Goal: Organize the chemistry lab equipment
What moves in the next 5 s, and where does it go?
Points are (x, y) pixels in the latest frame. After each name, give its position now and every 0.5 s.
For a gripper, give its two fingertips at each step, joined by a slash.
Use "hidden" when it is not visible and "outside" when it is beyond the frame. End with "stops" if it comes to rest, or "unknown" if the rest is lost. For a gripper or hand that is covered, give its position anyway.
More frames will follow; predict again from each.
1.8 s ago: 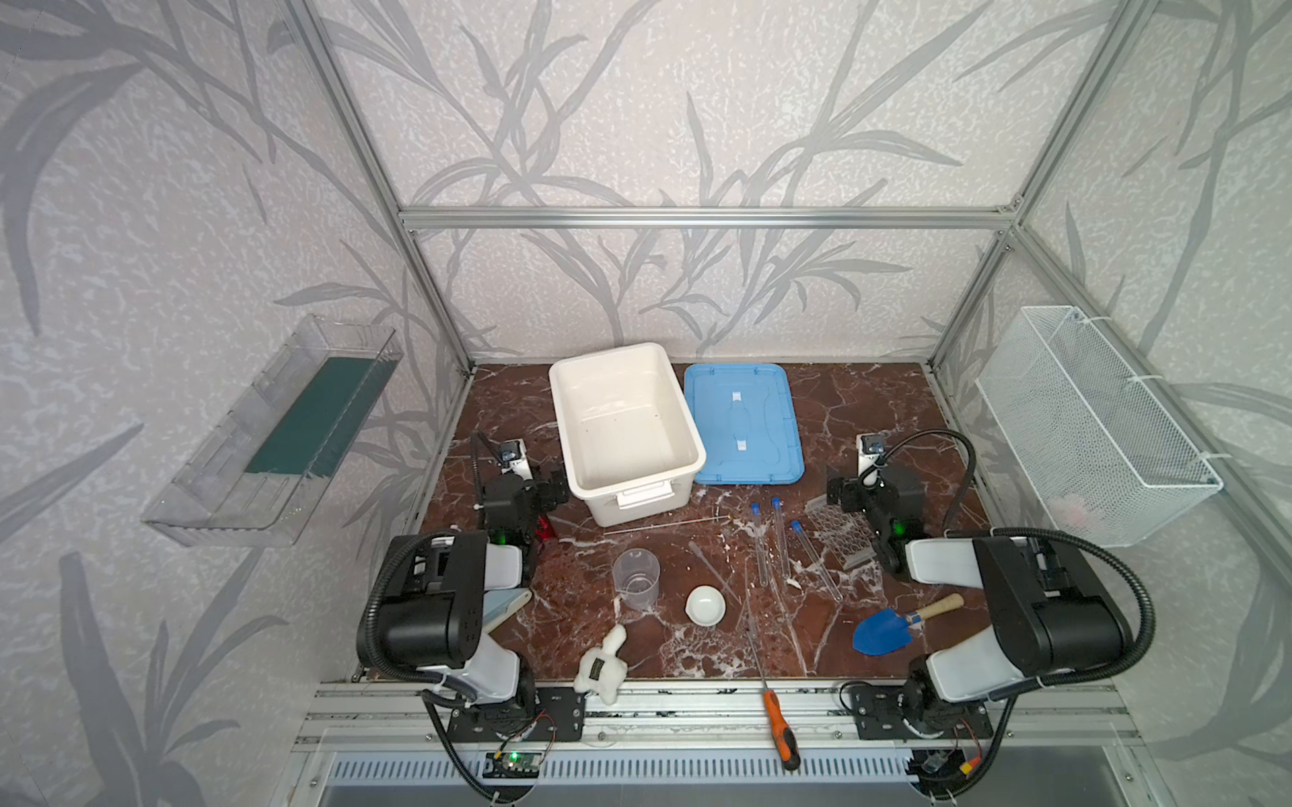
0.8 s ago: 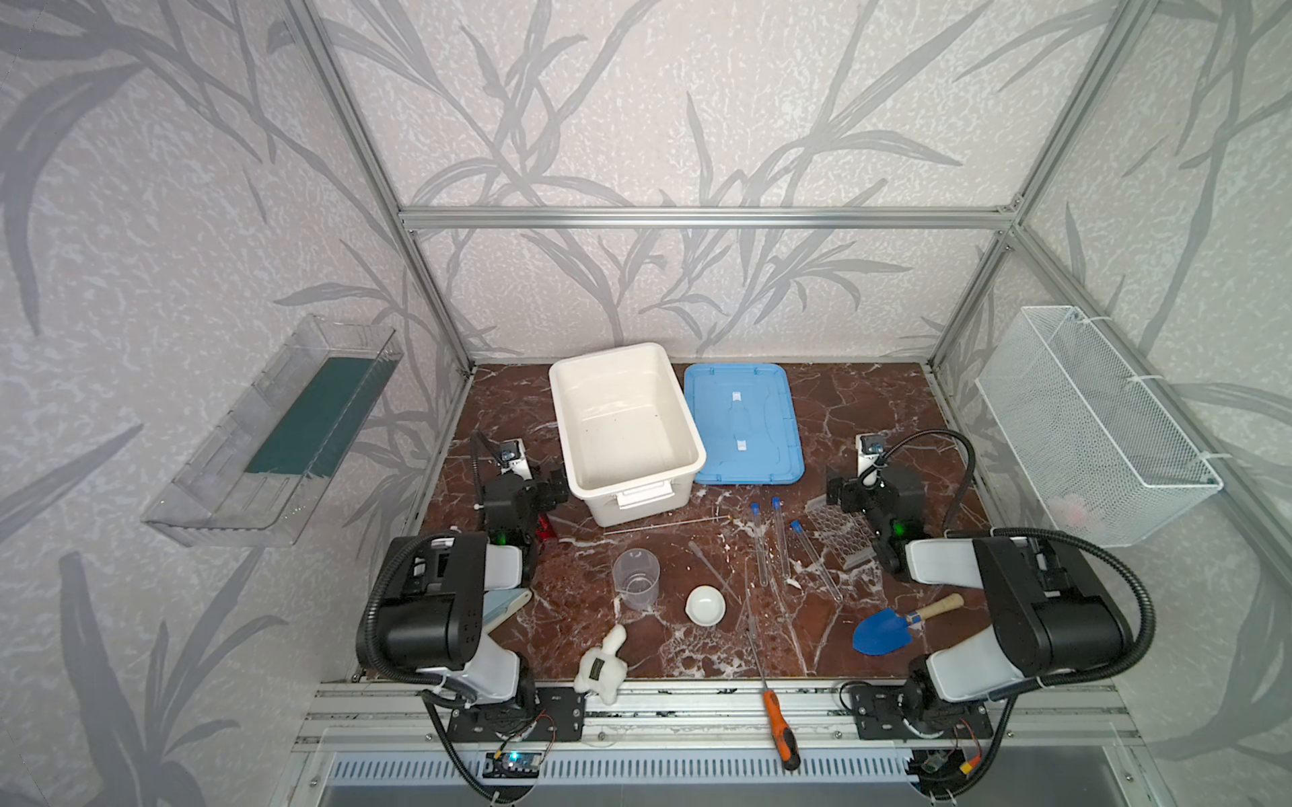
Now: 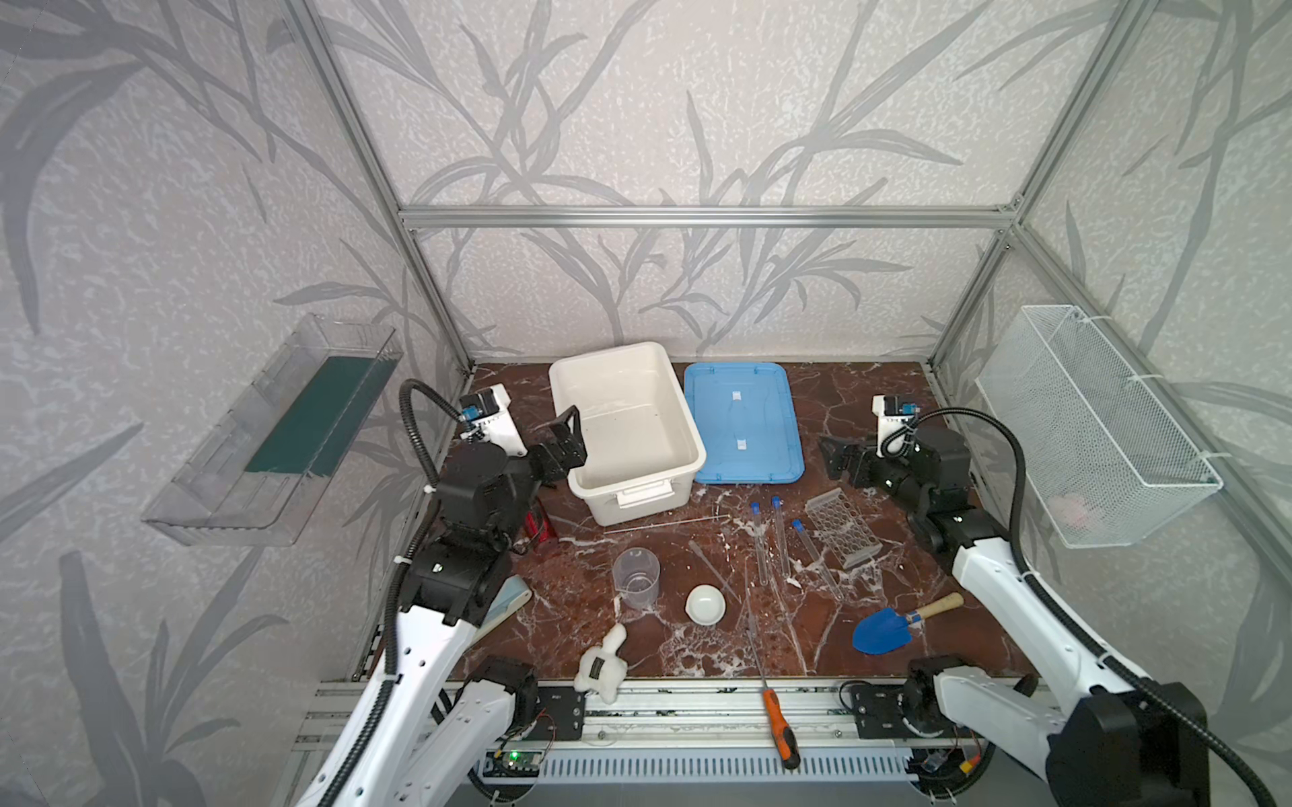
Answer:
blue-capped test tube: (759, 539) (759, 539) (759, 539) hidden hidden hidden (767, 508) (779, 512) (781, 512) (783, 512) hidden
robot's left gripper: (522, 425)/(575, 411) (698, 447)/(749, 459) (759, 518)/(790, 526) (748, 556)/(769, 562) (751, 555)/(763, 560) (752, 553)/(758, 554) (759, 536)/(765, 538) (766, 545)/(771, 547) (771, 542)/(775, 545) (763, 526)/(799, 546) (781, 519)/(827, 518)
robot's right gripper: (820, 440)/(865, 438) (812, 482)/(854, 485) (826, 493)/(869, 499) (824, 503)/(866, 509) (824, 504)/(866, 510) (824, 507)/(867, 514) (808, 496)/(839, 504) (769, 489)/(788, 493) (771, 492)/(778, 494) (783, 489)/(788, 490) (842, 459)/(852, 458)

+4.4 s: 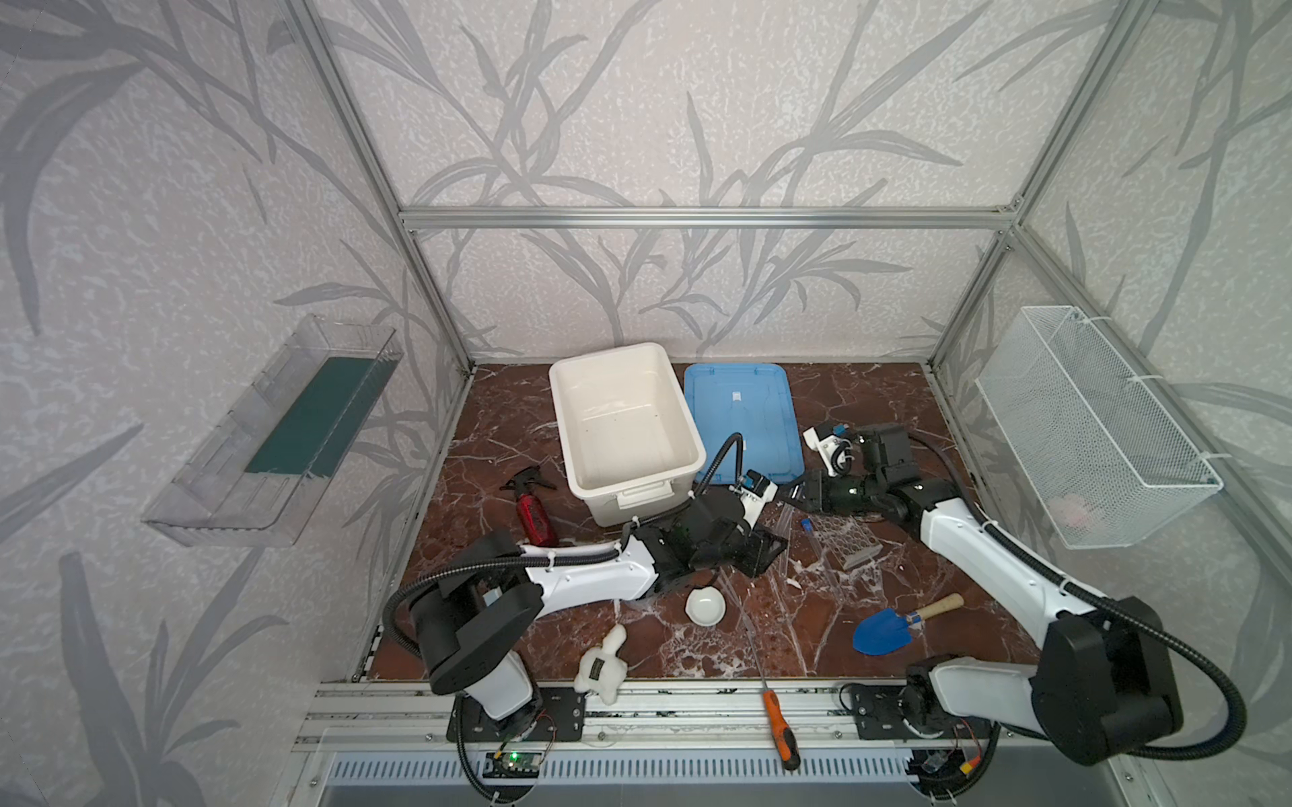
blue-capped test tube: (783, 512) hidden hidden hidden hidden (846, 486) stops
robot's left gripper: (769, 534)/(787, 545) (781, 515)/(825, 515) (784, 524)/(831, 525) (780, 533)/(828, 534) (775, 533)/(823, 535) (761, 526)/(809, 538) (759, 543)/(798, 557) (764, 550)/(792, 563) (773, 546)/(791, 555) (772, 549)/(780, 552) (765, 544)/(771, 547)
robot's right gripper: (777, 494)/(782, 495) (834, 461)/(843, 460) (850, 447)/(860, 447) (849, 451)/(859, 451) (847, 455)/(860, 455) (839, 458)/(893, 462) (861, 471)/(914, 484) (846, 524)/(893, 538) (848, 530)/(894, 542) (848, 529)/(895, 541) (831, 527)/(872, 538)

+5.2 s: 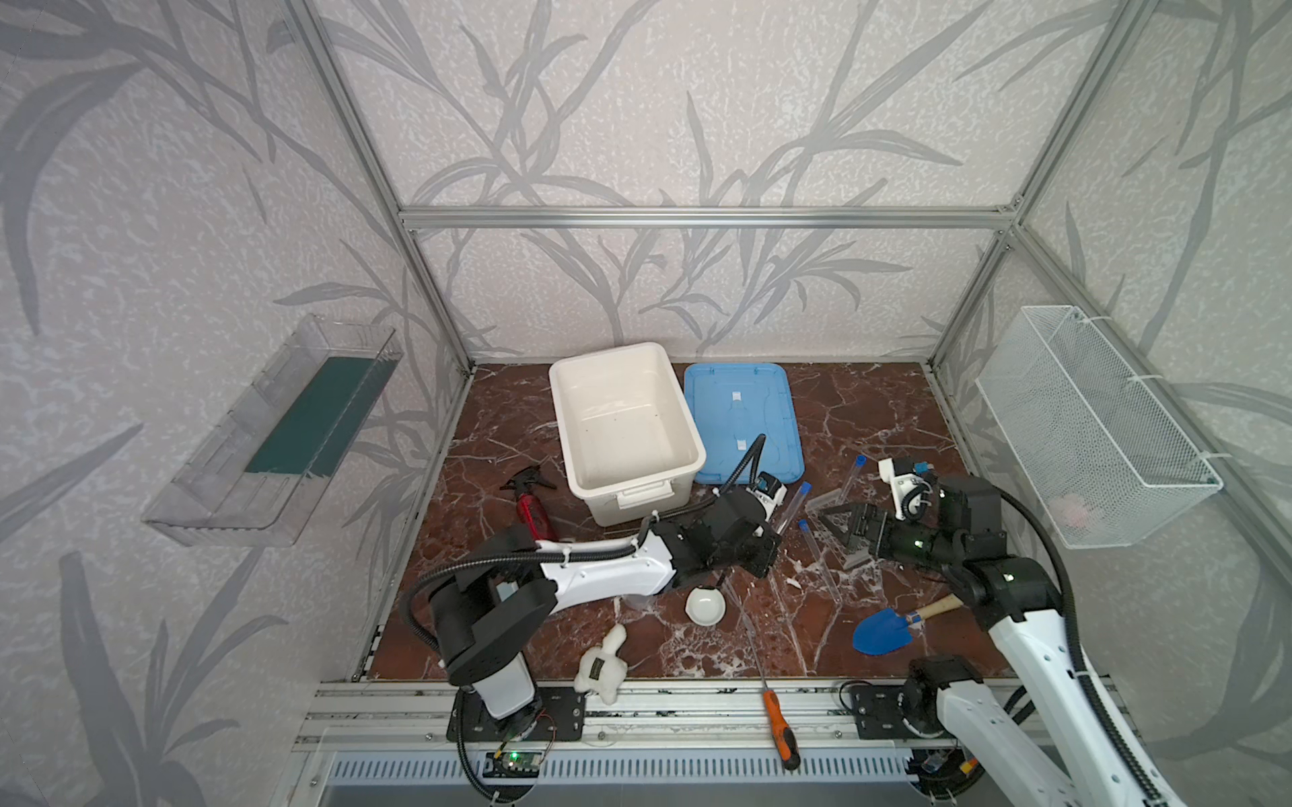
blue-capped test tube: (789, 510) (796, 510) (801, 510) (801, 512) (850, 499) (906, 496) (896, 496) (886, 496) (872, 499) (865, 501) (862, 503)
robot's left gripper: (774, 537)/(780, 541) (785, 531)/(791, 535) (786, 535)/(791, 539) (785, 537)/(792, 543) (778, 519)/(822, 545) (774, 528)/(821, 541) (776, 533)/(824, 546) (776, 535)/(823, 548) (776, 536)/(823, 549) (771, 534)/(819, 548) (785, 541)/(829, 558)
robot's right gripper: (820, 515)/(854, 525) (806, 487)/(823, 496) (803, 483)/(810, 488) (803, 489)/(807, 492) (819, 491)/(824, 493) (886, 486)/(896, 487) (888, 474)/(899, 476) (878, 474)/(888, 475) (868, 477)/(879, 477) (864, 485)/(888, 486) (886, 485)/(938, 496)

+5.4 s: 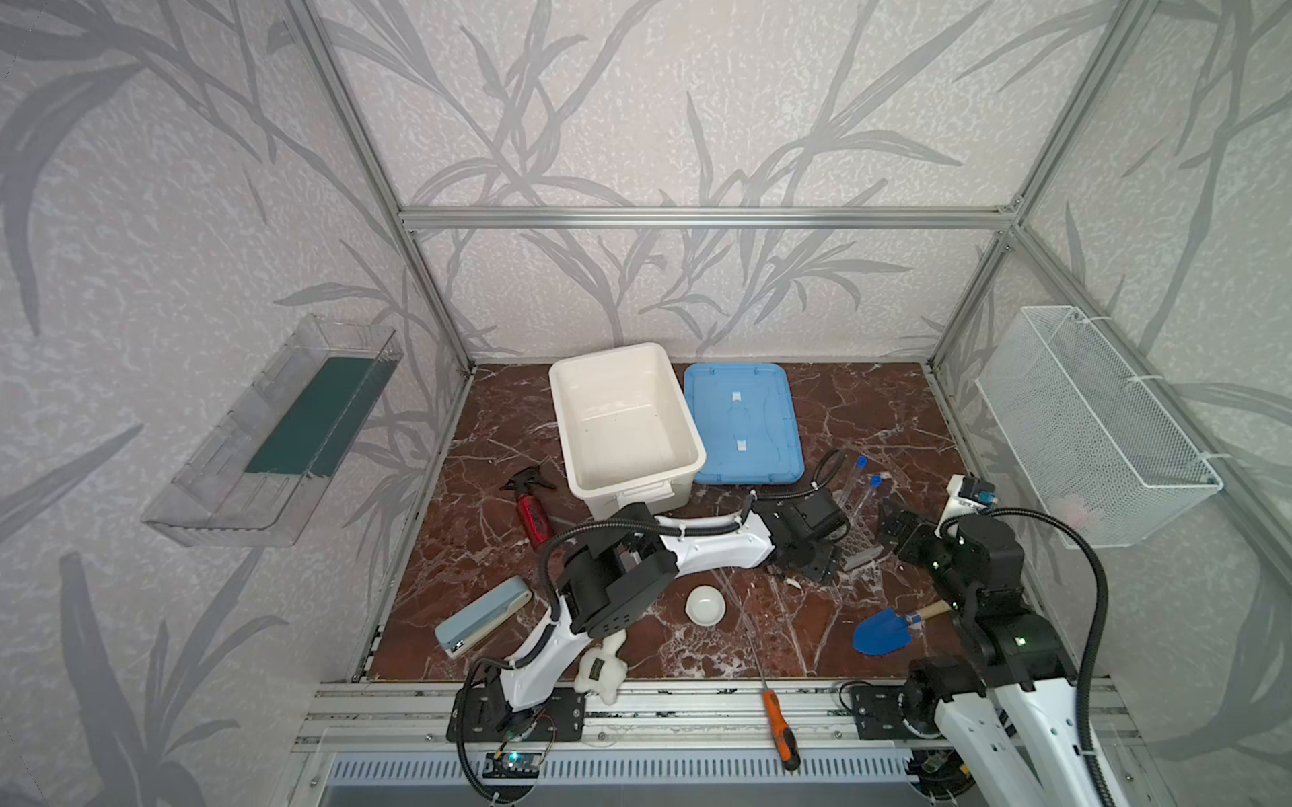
blue-capped test tube: hidden hidden hidden hidden hidden hidden (793, 549) (801, 539) (805, 537) (824, 532) (856, 525)
robot's left gripper: (794, 551)/(833, 568) (798, 552)/(820, 565) (779, 568)/(794, 578) (773, 583)/(784, 590) (763, 593)/(775, 600) (763, 593)/(770, 598) (771, 585)/(778, 589) (781, 577)/(787, 582) (788, 568)/(795, 573) (789, 569)/(796, 574) (779, 554)/(821, 584)
robot's right gripper: (882, 502)/(934, 522) (892, 505)/(943, 527) (882, 508)/(932, 529) (876, 511)/(926, 531) (875, 513)/(924, 533) (872, 514)/(920, 533) (837, 510)/(877, 526) (809, 504)/(832, 516) (803, 506)/(813, 510) (806, 506)/(811, 508) (832, 496)/(839, 497)

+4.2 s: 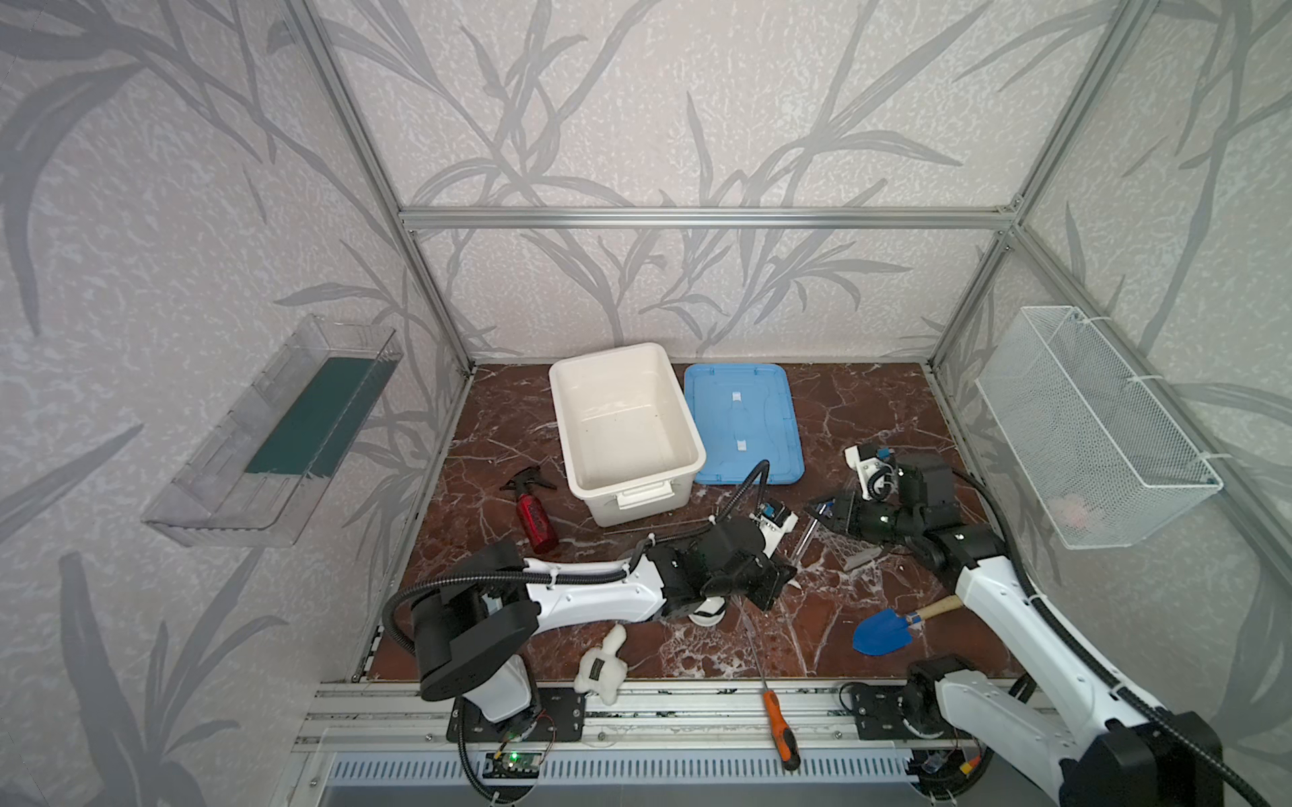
blue-capped test tube: (805, 537) (837, 529) (869, 522) (893, 517) (886, 518) (879, 520) (874, 523) (874, 523) hidden hidden hidden
robot's left gripper: (789, 568)/(795, 573) (780, 562)/(806, 583) (796, 547)/(840, 575) (800, 553)/(843, 580) (803, 554)/(846, 582) (803, 555)/(846, 582) (797, 547)/(840, 575) (760, 458)/(797, 476) (672, 405)/(705, 395) (549, 424)/(603, 407) (548, 451)/(581, 435)
robot's right gripper: (805, 505)/(812, 509) (808, 505)/(814, 507) (864, 489)/(873, 490) (893, 496)/(903, 498) (893, 484)/(903, 486) (883, 489)/(895, 491) (873, 482)/(930, 493) (875, 458)/(932, 457) (776, 466)/(824, 442) (725, 485)/(770, 454) (718, 483)/(764, 451)

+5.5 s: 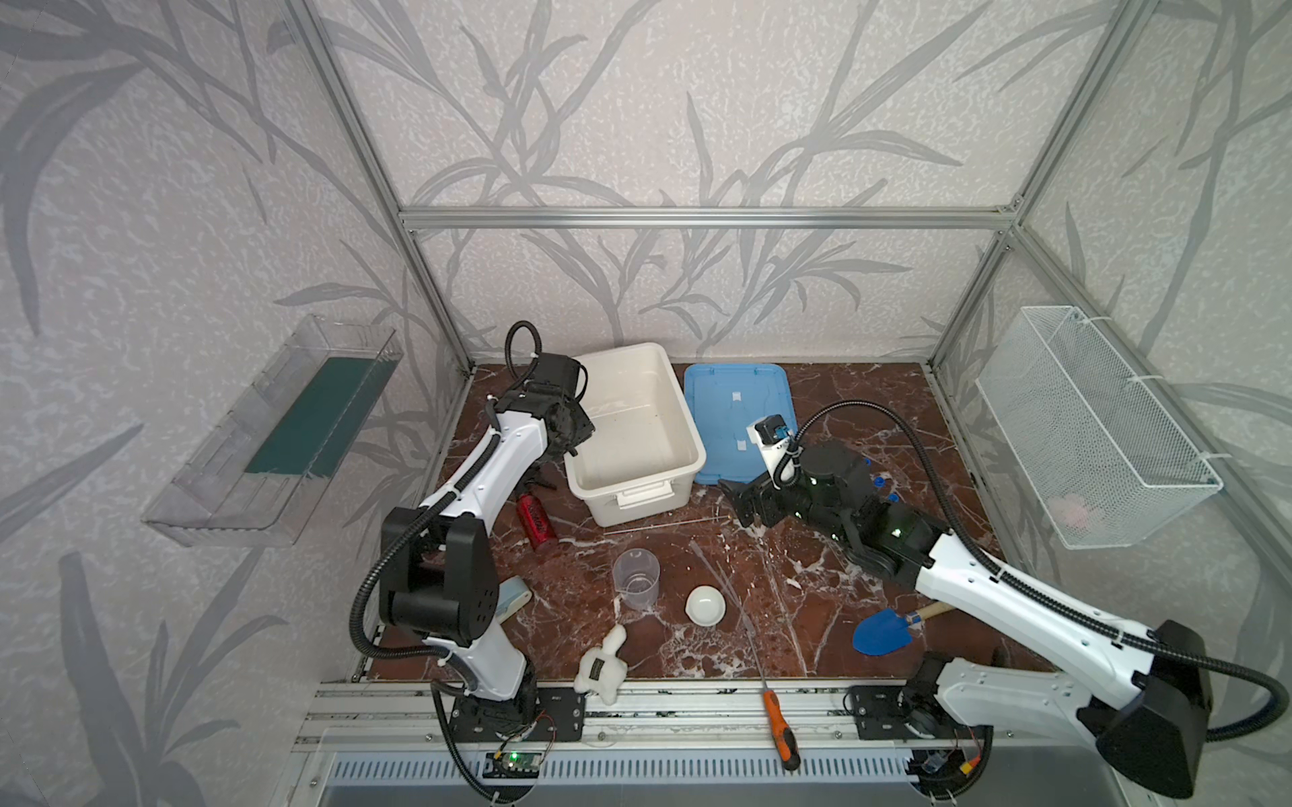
white plastic bin: (626, 432) (620, 426) (608, 424) (598, 424) (598, 424) (606, 417) (624, 409) stops
robot's left gripper: (560, 443)/(576, 432) (554, 442)/(563, 433) (554, 443)/(561, 433) (557, 455)/(563, 442) (570, 470)/(590, 435) (617, 473)/(641, 443) (675, 451)/(700, 423) (676, 442)/(711, 412) (639, 469)/(693, 465) (624, 554)/(678, 564) (618, 556)/(672, 569)
robot's right gripper: (720, 482)/(766, 451) (719, 485)/(765, 454) (701, 496)/(744, 466) (697, 493)/(741, 464) (700, 489)/(745, 460) (705, 485)/(750, 456) (722, 478)/(772, 452) (748, 471)/(801, 451) (756, 517)/(802, 485) (743, 568)/(779, 534) (742, 564)/(779, 530)

